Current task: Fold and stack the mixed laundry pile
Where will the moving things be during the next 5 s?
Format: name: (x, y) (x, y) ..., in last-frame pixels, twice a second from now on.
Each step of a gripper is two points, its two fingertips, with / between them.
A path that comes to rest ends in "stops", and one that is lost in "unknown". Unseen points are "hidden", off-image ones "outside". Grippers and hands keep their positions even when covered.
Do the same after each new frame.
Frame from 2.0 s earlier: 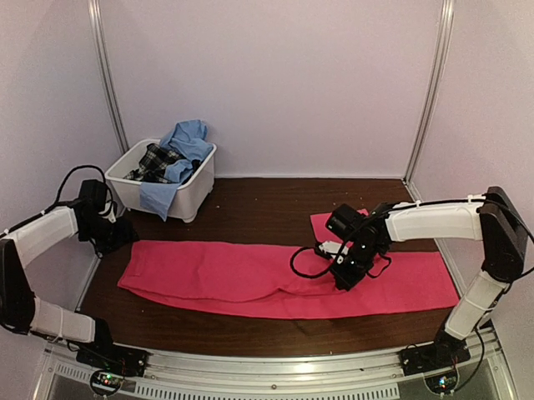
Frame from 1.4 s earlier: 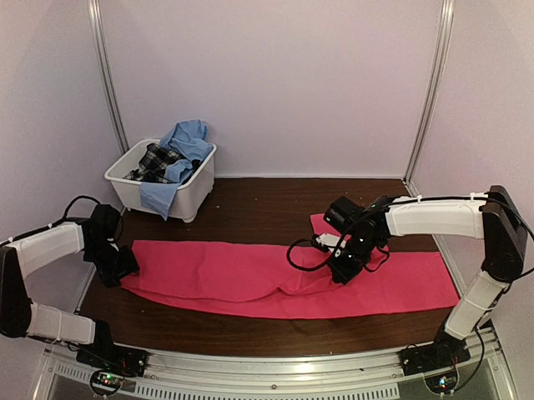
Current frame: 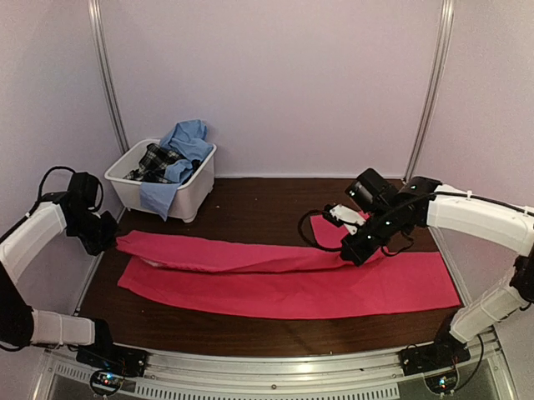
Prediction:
pink trousers: (295, 275) (291, 278) (288, 276) (282, 273) (277, 271) stops
robot's left gripper: (115, 243)/(115, 243) (117, 270)/(117, 270) (138, 250)/(155, 242) (127, 274)/(134, 267) (122, 232)/(138, 224) (137, 240)/(153, 235) (137, 242)/(154, 236) (136, 248)/(153, 242) stops
robot's right gripper: (342, 258)/(343, 258) (337, 300)/(337, 299) (334, 307)/(334, 307) (311, 297)/(314, 293) (321, 226)/(339, 219) (290, 208)/(305, 204) (284, 225)/(297, 220) (312, 228)/(312, 228) (334, 190)/(342, 189) (303, 212)/(315, 210) (297, 223)/(306, 221)

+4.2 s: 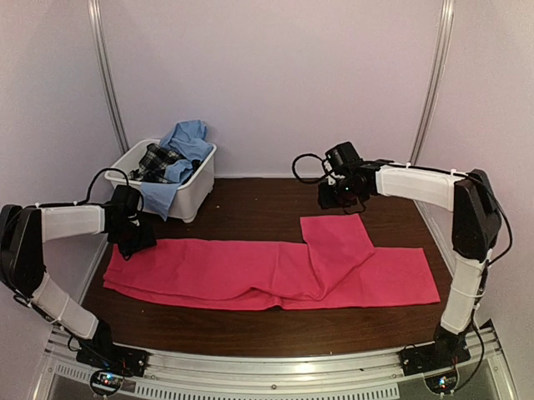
pink trousers: (277, 272) (277, 272) (276, 272) (275, 272) (273, 274) (274, 273) (274, 274) (274, 274) (274, 274) (270, 273) (259, 275)
robot's left gripper: (139, 248)/(155, 242) (139, 248)/(156, 242) (140, 248)/(156, 241) (141, 248)/(157, 242) (141, 249)/(157, 242) (131, 246)/(149, 238) (191, 237)/(208, 241) (243, 275)/(251, 293) (257, 286)/(260, 300) (246, 270)/(246, 271) (221, 278)/(227, 289)
robot's right gripper: (319, 202)/(330, 201) (296, 219)/(308, 217) (303, 223)/(303, 222) (354, 194)/(354, 194) (424, 245)/(424, 245) (433, 242)/(451, 258) (381, 231)/(398, 239) (372, 228)/(390, 234) (388, 228)/(406, 235) (400, 230)/(418, 238) (402, 245)/(419, 253)

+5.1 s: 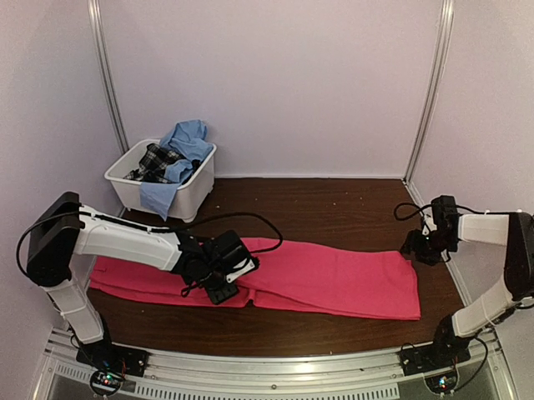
pink trousers: (256, 276) (256, 276) (256, 276) (257, 275) (269, 265) (272, 265) (276, 265) stops
robot's left gripper: (221, 278)/(230, 294) (227, 240)/(241, 254) (220, 224)/(239, 238) (216, 238)/(232, 249) (221, 250)/(235, 266) (207, 257)/(218, 269) (146, 267)/(164, 257) (131, 286)/(151, 270) (123, 283)/(140, 269) (126, 282)/(140, 271) (132, 277)/(132, 277)
robot's right gripper: (401, 250)/(416, 258) (388, 243)/(394, 248) (389, 240)/(398, 247) (360, 261)/(370, 266) (380, 234)/(392, 239) (341, 223)/(352, 222) (291, 283)/(297, 274) (295, 292)/(299, 283) (298, 285)/(299, 285) stops

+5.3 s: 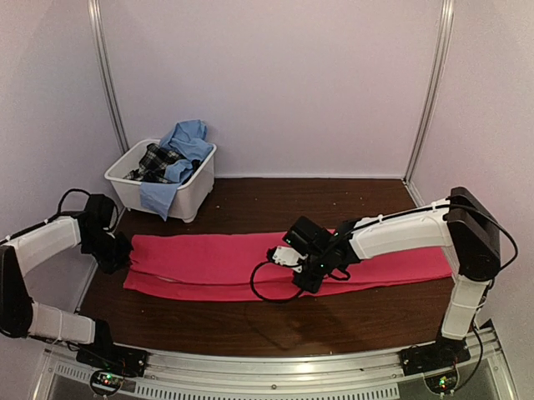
pink trousers: (280, 264) (282, 266) (282, 269) (282, 269) (282, 273) (282, 273) (283, 276) (284, 281) (284, 283) (287, 283) (288, 284)
robot's left gripper: (129, 263)/(130, 263) (119, 242)/(120, 242) (124, 271)/(124, 271) (116, 239)/(116, 239) (110, 266)/(128, 253) (182, 219)/(206, 218) (203, 211)/(224, 212) (226, 222)/(238, 225) (240, 232)/(258, 241) (250, 258)/(251, 259) (248, 268)/(248, 269)
robot's right gripper: (300, 278)/(300, 278) (301, 262)/(301, 262) (300, 297)/(300, 297) (299, 271)/(299, 270) (295, 304)/(300, 289) (295, 225)/(306, 220) (288, 250)/(293, 248) (289, 267)/(290, 267) (291, 269)/(292, 268) (298, 268)/(303, 259) (316, 224)/(334, 212)

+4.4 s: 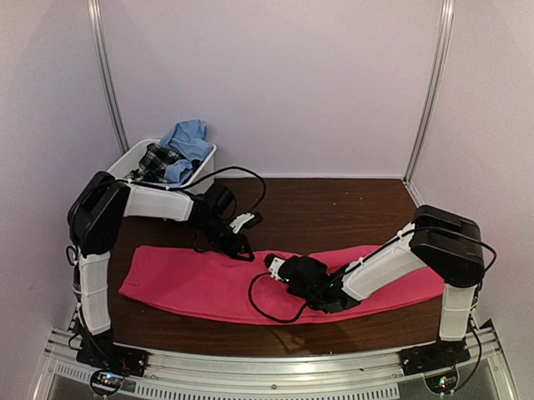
pink trousers: (286, 283) (288, 284) (290, 284) (289, 283) (288, 284) (286, 284) (283, 276) (276, 258) stops
robot's left gripper: (252, 259)/(253, 260) (249, 264)/(250, 264) (247, 259)/(248, 264) (215, 211)/(227, 219) (180, 255)/(196, 257) (176, 237)/(195, 239) (183, 252)/(196, 251) (151, 236)/(173, 226) (129, 279)/(145, 259) (118, 290)/(131, 266) (118, 243)/(136, 227)
robot's right gripper: (299, 266)/(300, 264) (305, 235)/(324, 219) (300, 236)/(314, 230) (288, 260)/(297, 257) (289, 262)/(302, 258) (305, 255)/(317, 252) (306, 257)/(317, 256) (297, 239)/(310, 233) (288, 286)/(297, 272) (287, 298)/(297, 279) (300, 288)/(316, 271)

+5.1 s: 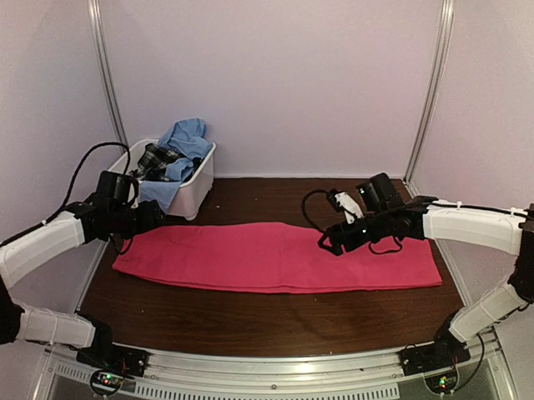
pink trousers: (276, 258) (276, 258) (265, 259) (261, 259) (280, 252) (300, 247) (292, 252) (284, 256) (319, 255) (320, 251) (309, 251)
robot's left gripper: (143, 225)/(164, 216) (219, 240)/(239, 245) (182, 259)/(201, 259) (176, 259)/(196, 260) (175, 259)/(196, 260) (168, 245)/(196, 244) (157, 243)/(187, 240) (151, 250)/(180, 244) (149, 248)/(178, 242) (147, 245)/(176, 240) (145, 245)/(174, 240)
robot's right gripper: (320, 245)/(339, 236) (357, 251)/(374, 253) (405, 242)/(422, 250) (403, 251)/(418, 259) (394, 253)/(395, 253) (444, 212)/(445, 212) (347, 197)/(348, 197) (292, 244)/(293, 244) (345, 236)/(345, 237) (302, 209)/(303, 209) (258, 212)/(258, 213)

